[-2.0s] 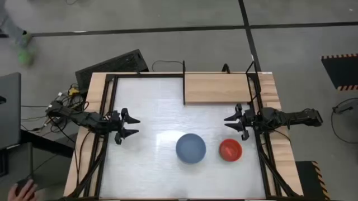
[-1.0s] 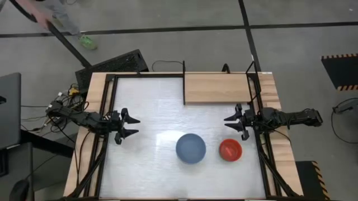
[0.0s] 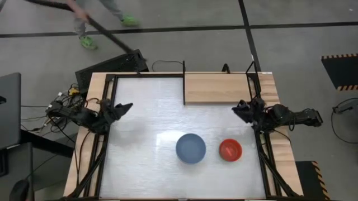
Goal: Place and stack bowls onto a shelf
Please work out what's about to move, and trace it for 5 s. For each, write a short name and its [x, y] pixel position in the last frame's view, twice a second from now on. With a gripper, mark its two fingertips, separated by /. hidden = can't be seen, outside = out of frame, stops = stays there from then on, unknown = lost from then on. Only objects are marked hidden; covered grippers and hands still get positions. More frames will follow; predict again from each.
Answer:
robot's left gripper: [132, 104]/[129, 105] [122, 86]/[119, 88] [129, 84]/[128, 86] [135, 92]/[134, 95] [136, 93]/[135, 96] stops
robot's right gripper: [235, 111]/[232, 108] [251, 104]/[246, 103] [247, 119]/[249, 115] [241, 130]/[243, 123] [235, 139]/[236, 132] [233, 142]/[233, 135] [233, 141]/[233, 137] [232, 140]/[232, 138] stops

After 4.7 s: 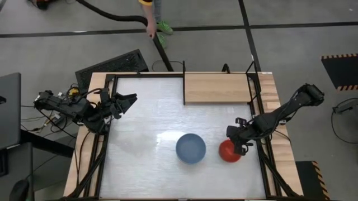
orange translucent bowl: [230, 151] [228, 151] [224, 142] [224, 96] [231, 89] [232, 93] [237, 89] [239, 88] stops
robot's right gripper: [231, 140]/[231, 140] [231, 140]/[231, 140] [227, 131]/[227, 131] [233, 91]/[233, 91] [235, 78]/[235, 78] [238, 85]/[238, 85] [240, 81]/[240, 81] [238, 81]/[240, 76] [228, 84]/[230, 80] [236, 126]/[239, 121] [238, 143]/[241, 137]

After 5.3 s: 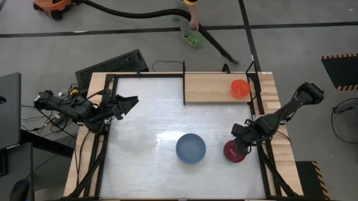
pink translucent bowl: [235, 151] [235, 151] [237, 153] [234, 153] [234, 153] [233, 154] [234, 154] [232, 154] [232, 150] [229, 119] [237, 89]
robot's right gripper: [238, 143]/[240, 137] [238, 144]/[240, 139] [240, 143]/[240, 143] [237, 144]/[237, 143] [237, 144]/[238, 142] [236, 144]/[237, 141] [237, 144]/[237, 144] [234, 143]/[234, 143] [235, 141]/[235, 141] [237, 114]/[237, 114] [251, 81]/[251, 81]

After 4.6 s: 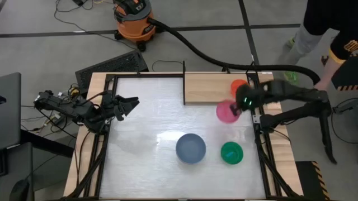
pink translucent bowl: [228, 111] [239, 84] [239, 84] stops
robot's right gripper: [239, 105]/[239, 105] [249, 78]/[249, 78] [246, 76]/[246, 76] [246, 74]/[246, 74] [245, 75]/[245, 75] [243, 76]/[245, 74] [247, 78]/[247, 78] [245, 79]/[245, 79] [246, 79]/[246, 79] [247, 76]/[247, 76] [235, 86]/[236, 86]

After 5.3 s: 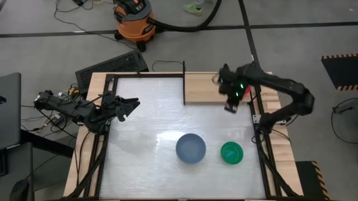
teal translucent bowl: [232, 153] [232, 153] [232, 153] [231, 153] [231, 153] [230, 152] [230, 150] [230, 140] [231, 118] [233, 87] [236, 78]
green translucent bowl: [232, 153] [232, 153] [232, 153] [231, 153] [231, 153] [230, 153] [230, 151] [227, 147] [220, 141] [221, 145] [221, 145]
robot's right gripper: [232, 106]/[232, 105] [235, 138]/[237, 132] [234, 142]/[236, 137] [235, 144]/[236, 139] [235, 142]/[235, 141] [233, 142]/[233, 142] [235, 141]/[235, 141] [239, 136]/[239, 136] [238, 109]/[238, 109] [241, 76]/[241, 76] [247, 72]/[247, 72]

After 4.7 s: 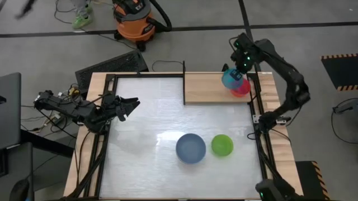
teal translucent bowl: [232, 79] [239, 78] [239, 79] [239, 81] [240, 83] stops
robot's right gripper: [241, 72]/[241, 72] [247, 72]/[247, 72] [248, 74]/[248, 74] [245, 75]/[247, 73] [245, 77]/[245, 76] [236, 75]/[236, 75] [236, 79]/[237, 79] [234, 77]/[234, 77] stops

